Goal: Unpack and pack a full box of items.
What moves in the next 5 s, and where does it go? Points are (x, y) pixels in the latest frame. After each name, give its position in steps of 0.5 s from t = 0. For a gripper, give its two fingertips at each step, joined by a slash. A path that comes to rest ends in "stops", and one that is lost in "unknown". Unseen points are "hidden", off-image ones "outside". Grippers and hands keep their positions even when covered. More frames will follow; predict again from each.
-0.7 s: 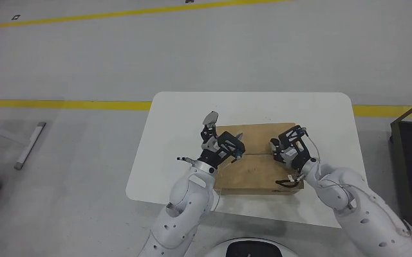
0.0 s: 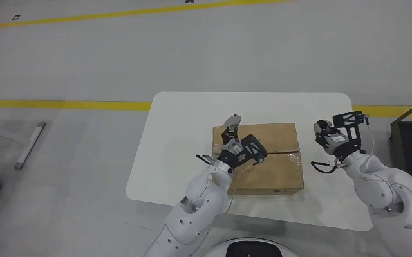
robot's left gripper: (233, 114)/(259, 143) (253, 119)/(272, 149) (245, 114)/(270, 144) (188, 132)/(215, 147) (172, 158)/(172, 159) (153, 160)/(186, 169) stops
robot's right gripper: (314, 124)/(315, 124) (325, 124)/(326, 124) (320, 126)/(332, 124) (291, 128)/(292, 128) (241, 140)/(241, 140) (221, 149)/(221, 149) (242, 146)/(243, 146) (276, 140)/(276, 140) (306, 131)/(306, 131) (236, 143)/(236, 143) (222, 146)/(222, 146)

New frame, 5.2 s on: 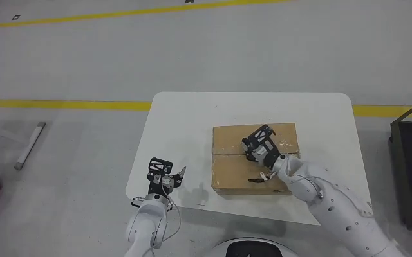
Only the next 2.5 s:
robot's left gripper: (152, 160)/(187, 170) (152, 160)/(187, 170) (152, 158)/(189, 168) (146, 149)/(189, 157) stops
robot's right gripper: (241, 143)/(241, 143) (308, 130)/(308, 130) (383, 122)/(383, 122) (385, 143)/(386, 143) (363, 148)/(379, 145) (347, 156)/(402, 147)

